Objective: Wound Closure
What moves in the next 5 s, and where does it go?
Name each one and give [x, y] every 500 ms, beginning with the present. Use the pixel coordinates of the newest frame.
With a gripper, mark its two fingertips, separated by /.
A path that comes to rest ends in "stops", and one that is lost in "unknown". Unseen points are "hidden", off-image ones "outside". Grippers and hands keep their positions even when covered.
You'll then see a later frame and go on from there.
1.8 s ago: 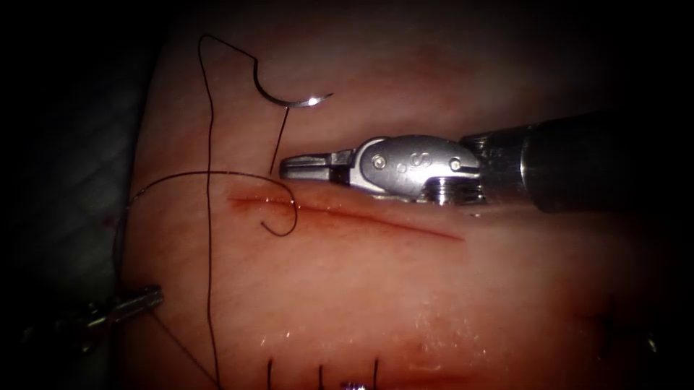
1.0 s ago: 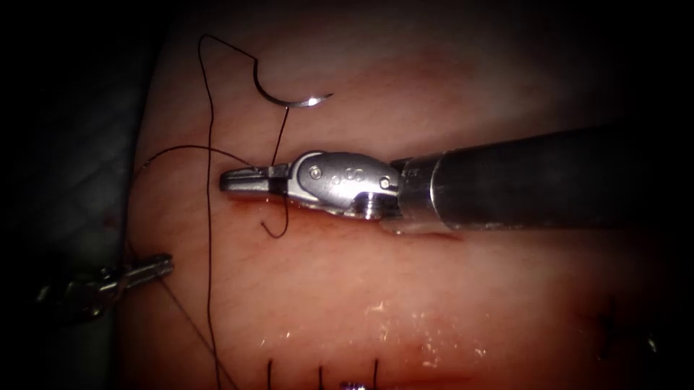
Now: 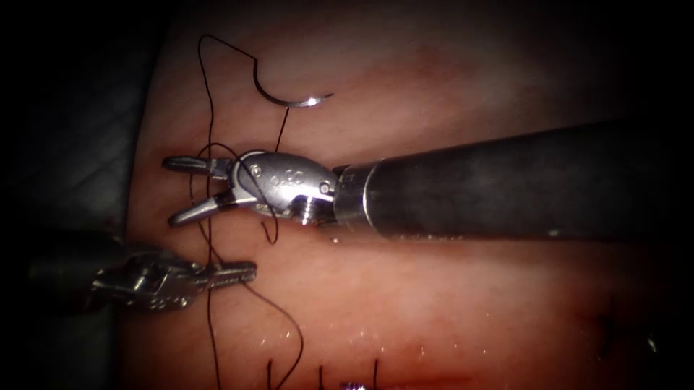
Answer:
black suture thread: [223, 214] [226, 218] [226, 221] [226, 218] [226, 215] [226, 213] [228, 213] [232, 215] [236, 219] stops
left gripper: [254, 266]/[255, 276] [261, 299]/[262, 309] [240, 294]/[240, 305] [214, 223]/[214, 233] [214, 181]/[212, 191] [207, 169]/[206, 178] [211, 196]/[210, 206] [231, 219]/[230, 228] [256, 248]/[255, 258] [266, 250]/[265, 260] [269, 222]/[268, 231]
right gripper: [164, 163]/[170, 222] [171, 148]/[173, 205] [183, 161]/[186, 216] [190, 195]/[207, 251] [194, 230]/[219, 281] [200, 223]/[226, 274] [206, 184]/[223, 237] [217, 170]/[224, 219] [229, 166]/[216, 207] [253, 168]/[229, 206] [278, 154]/[249, 189]

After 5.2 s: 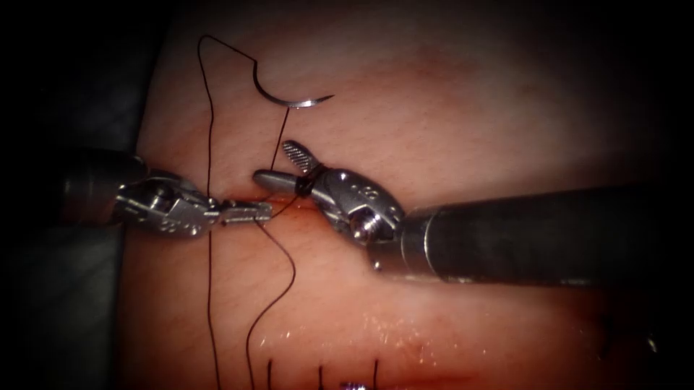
black suture thread: [239, 214] [238, 212] [237, 209] [237, 208] [238, 207] [240, 206] [241, 198] [240, 195] [241, 195] [242, 195] [245, 203]
left gripper: [271, 207]/[271, 217] [266, 196]/[266, 206] [262, 185]/[261, 196] [261, 154]/[260, 165] [264, 93]/[264, 103] [268, 32]/[268, 41] outside outside outside outside outside
right gripper: [285, 144]/[254, 177] [273, 143]/[251, 166] [260, 142]/[248, 155] [252, 154]/[245, 161] [251, 188]/[244, 194] [249, 221]/[242, 226] [249, 240]/[241, 245] [241, 258]/[232, 263] [239, 270]/[230, 275] [237, 289]/[219, 307] [248, 309]/[216, 352]

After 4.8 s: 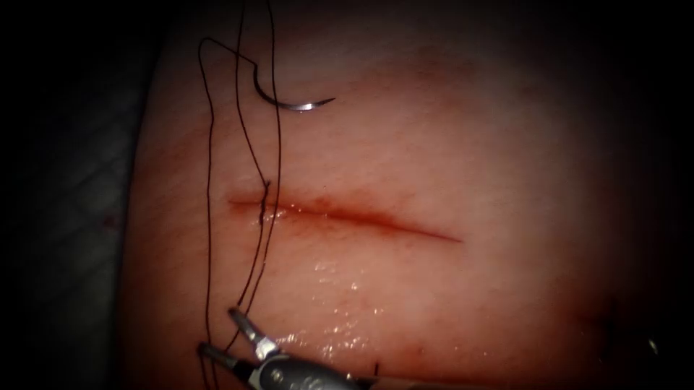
black suture thread: [243, 196] [247, 212] [236, 229] [233, 240] [237, 245] [243, 241] [250, 240] stops
left gripper: outside [197, 66]/[197, 76] [140, 138]/[139, 148] [153, 204]/[151, 217] [187, 239]/[185, 253] [213, 242]/[211, 254] [216, 223]/[214, 234] [206, 192]/[206, 203] [210, 179]/[210, 189] [216, 185]/[216, 194] [214, 210]/[213, 220]
right gripper: [232, 311]/[201, 348] [271, 305]/[239, 359] [362, 280]/[340, 330] [370, 214]/[355, 273] [285, 198]/[280, 229] [193, 184]/[193, 194] [182, 156]/[183, 167] [202, 171]/[205, 181] [219, 211]/[223, 220] [225, 245]/[250, 271] [229, 252]/[259, 282]

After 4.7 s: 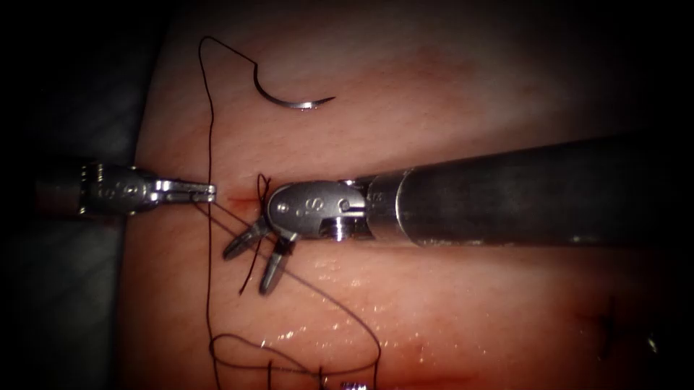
black suture thread: [256, 243] [251, 243] [246, 243] [243, 244] stops
left gripper: [215, 188]/[215, 198] [213, 224]/[212, 234] [211, 260]/[209, 270] outside outside outside outside outside outside [219, 317]/[214, 329] [216, 220]/[213, 233]
right gripper: [226, 257]/[264, 294] [231, 250]/[257, 274] [237, 242]/[250, 254] [244, 222]/[252, 229] [251, 194]/[259, 200] [255, 165]/[263, 172] [250, 142]/[256, 149] [250, 138]/[258, 151] [248, 119]/[265, 162] [287, 92]/[298, 147] [250, 155]/[259, 206]

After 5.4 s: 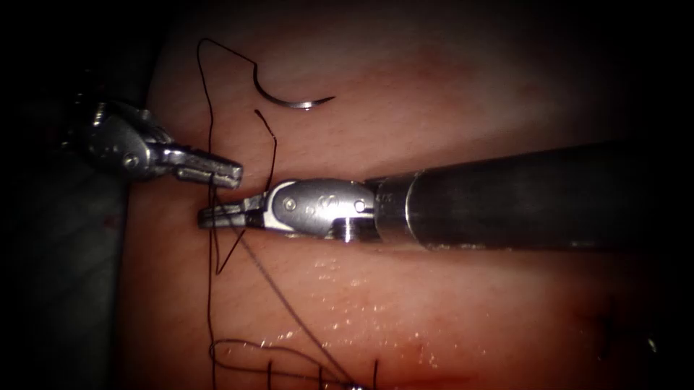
black suture thread: [245, 237] [246, 232] [248, 226] [250, 229] [250, 229] [253, 227] [257, 224] [258, 224] [256, 225] [254, 225] [257, 211]
left gripper: [242, 170]/[239, 183] [242, 136]/[240, 149] [228, 124]/[226, 135] [206, 151]/[204, 161] [230, 182]/[228, 191] [249, 206]/[247, 216] [272, 202]/[269, 211] [273, 203]/[270, 213] [268, 204]/[265, 214] [259, 179]/[257, 188] [265, 91]/[265, 100]
right gripper: [198, 214]/[200, 223] [168, 207]/[169, 217] [164, 195]/[165, 206] [201, 160]/[201, 170] [205, 155]/[204, 165] [260, 129]/[243, 158] [286, 123]/[257, 148] [286, 127]/[259, 145] [270, 130]/[246, 146] [258, 140]/[252, 147] [254, 161]/[248, 169]

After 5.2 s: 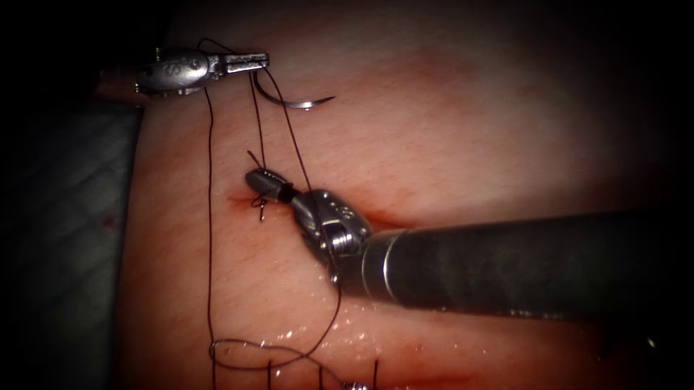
black suture thread: [258, 206] [255, 202] [251, 198] [249, 197] [253, 204] [257, 212] [251, 221] [244, 230] [239, 236] stops
left gripper: [267, 56]/[268, 65] outside outside outside outside [244, 36]/[245, 47] [209, 79]/[210, 91] [174, 122]/[175, 135] [153, 144]/[154, 158] [152, 151]/[153, 165] [156, 156]/[157, 170]
right gripper: [253, 169]/[246, 178] [253, 184]/[247, 192] [253, 198]/[247, 207] [255, 213]/[248, 225] [266, 226]/[251, 256] [278, 238]/[254, 287] [290, 204]/[268, 256] [302, 170]/[281, 224] [279, 164]/[257, 216] [253, 162]/[235, 211] [230, 161]/[214, 209]

